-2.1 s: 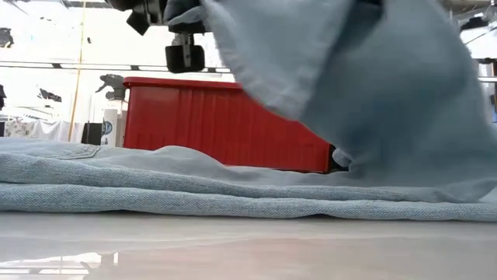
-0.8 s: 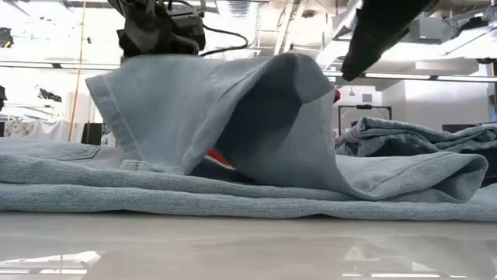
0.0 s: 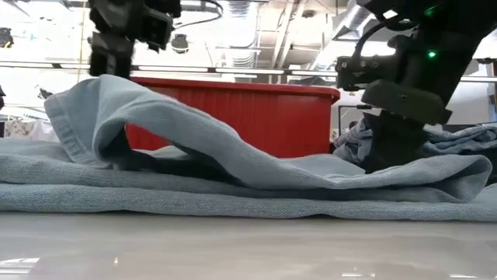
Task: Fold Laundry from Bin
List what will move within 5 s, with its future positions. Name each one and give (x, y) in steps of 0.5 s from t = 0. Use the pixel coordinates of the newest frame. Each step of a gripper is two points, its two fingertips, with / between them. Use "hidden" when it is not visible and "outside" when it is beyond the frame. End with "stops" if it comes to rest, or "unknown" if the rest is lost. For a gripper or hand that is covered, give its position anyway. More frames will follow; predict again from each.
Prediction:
robot's left gripper: (118, 45)/(120, 27) (129, 19)/(133, 7) (90, 88)/(92, 80) (64, 82)/(61, 72) (53, 104)/(40, 91) (68, 111)/(59, 91) (88, 104)/(82, 85) (109, 63)/(109, 62) (123, 49)/(123, 48) (103, 74)/(104, 66) (122, 14)/(126, 1)
robot's right gripper: (373, 185)/(383, 177) (371, 183)/(380, 176) (368, 183)/(378, 176) (364, 184)/(374, 179) (367, 189)/(376, 185) (368, 190)/(378, 186) (367, 191)/(376, 187) (362, 191)/(376, 187) (360, 190)/(373, 186) (361, 190)/(374, 185) (364, 191)/(377, 186)

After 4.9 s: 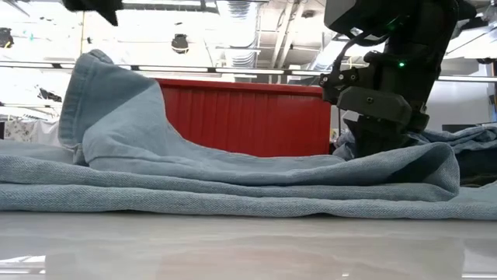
light blue jeans: (228, 169) (228, 169) (228, 169) (229, 169) (230, 169) (224, 165) (210, 155) (207, 156) stops
robot's left gripper: (114, 24)/(116, 10) (53, 44)/(51, 27) (40, 62)/(27, 44) (61, 96)/(53, 87) (91, 101)/(86, 91) (81, 111)/(80, 110) (59, 40)/(59, 39) (63, 57)/(62, 55) (11, 53)/(4, 19) (9, 45)/outside (9, 86)/outside
robot's right gripper: (363, 191)/(376, 185) (365, 191)/(377, 186) (369, 193)/(381, 189) (370, 195)/(383, 191) (373, 196)/(385, 192) (374, 196)/(385, 192) (371, 195)/(383, 191) (370, 195)/(383, 191) (370, 195)/(382, 191) (369, 194)/(382, 190) (375, 196)/(389, 194)

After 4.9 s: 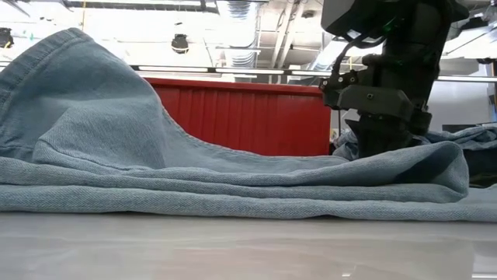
light blue jeans: (207, 159) (208, 159) (208, 159) (208, 157) (210, 159) (210, 159) (212, 161) (209, 161) (212, 166) (225, 174) (231, 177)
robot's left gripper: outside outside (8, 105)/outside (35, 114)/(25, 86) (49, 124)/(43, 111) (51, 123)/(50, 110) (57, 120)/(53, 109) (27, 88)/(27, 87) (15, 44)/(15, 44) outside outside

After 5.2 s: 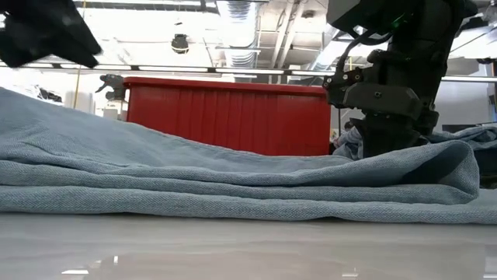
light blue jeans: (231, 177) (251, 184) (251, 184) (251, 185) (251, 185) (251, 185) (249, 187) (250, 189) (240, 185) stops
robot's left gripper: (96, 59)/(98, 49) outside (89, 56)/(90, 56) (107, 149)/(108, 148) (113, 128)/(113, 128) (148, 83)/(148, 83) (120, 166)/(120, 166) (114, 179)/(114, 179) (99, 193)/(99, 193) (105, 182)/(105, 182) (94, 28)/(94, 28)
robot's right gripper: (375, 195)/(388, 192) (373, 195)/(386, 192) (376, 196)/(389, 192) (373, 195)/(386, 192) (370, 195)/(384, 191) (357, 165)/(370, 168) (439, 205)/(435, 204) (490, 79)/(463, 111) outside (451, 96)/outside (416, 171)/(469, 190)

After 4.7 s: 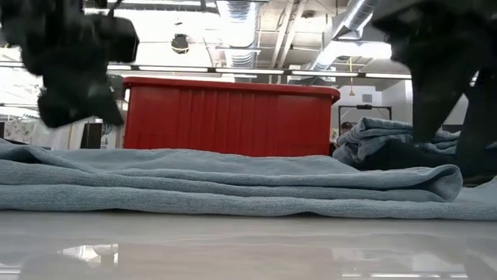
light blue jeans: (240, 185) (236, 185) (235, 185) (235, 184) (238, 181) (239, 180) (239, 180) (240, 180) (255, 172) (269, 174) (267, 179)
robot's left gripper: (119, 127)/(119, 127) (26, 54)/(26, 54) outside outside outside outside outside outside outside outside outside
robot's right gripper: (434, 137)/(483, 157) (425, 206)/(479, 221) (423, 200)/(427, 201) (405, 198)/(435, 204) (432, 179)/(452, 177) (394, 155)/(418, 159) (413, 159)/(438, 160) (412, 173)/(422, 174) (382, 110)/(383, 111) outside outside

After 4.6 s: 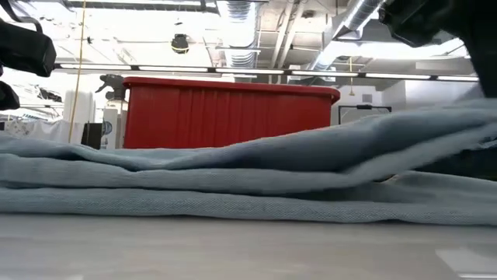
light blue jeans: (272, 176) (266, 180) (260, 184) (256, 187) (256, 187) (256, 187) (256, 187) (258, 185) (281, 172) (296, 161) (298, 158)
robot's left gripper: outside outside outside (91, 61)/(91, 61) (127, 58)/(127, 58) (130, 81)/(130, 81) (138, 71)/(138, 71) (142, 73)/(142, 73) (143, 73)/(143, 73) (145, 73)/(145, 73) (149, 74)/(149, 74)
robot's right gripper: outside outside outside outside outside outside outside outside (469, 13)/(471, 14) (415, 30)/(416, 32) (355, 43)/(357, 46)

